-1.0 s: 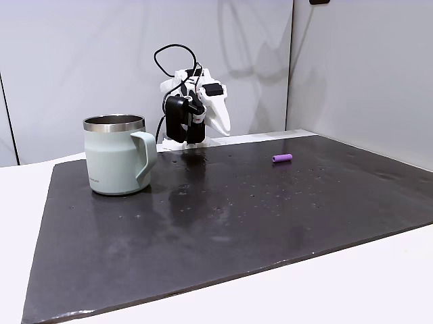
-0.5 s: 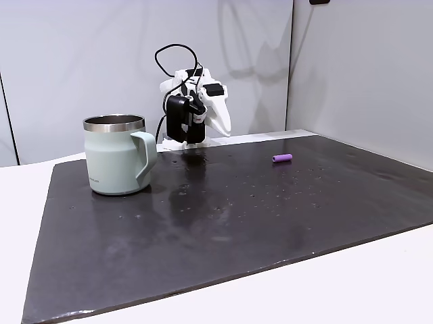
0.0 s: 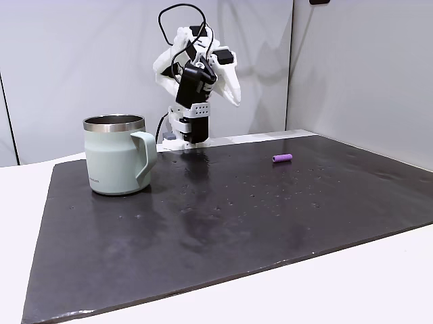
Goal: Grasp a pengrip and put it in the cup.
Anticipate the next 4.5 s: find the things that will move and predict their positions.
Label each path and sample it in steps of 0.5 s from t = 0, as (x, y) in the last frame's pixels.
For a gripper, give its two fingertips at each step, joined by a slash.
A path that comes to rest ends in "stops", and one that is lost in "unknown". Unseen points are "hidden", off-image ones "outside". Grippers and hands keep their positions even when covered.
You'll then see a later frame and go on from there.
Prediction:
purple pen grip: (282, 158) (282, 158) (282, 158) (282, 158) (282, 158) (284, 149) (285, 104) (262, 75) (174, 61) (105, 60)
white robot gripper: (239, 105)/(237, 107) (265, 92)/(260, 95) (285, 115)/(273, 114) (280, 149)/(271, 142) (281, 166)/(271, 157) (280, 154)/(275, 149) (282, 107)/(278, 104) (258, 77)/(253, 76) (165, 64)/(167, 63) (95, 61)/(100, 61)

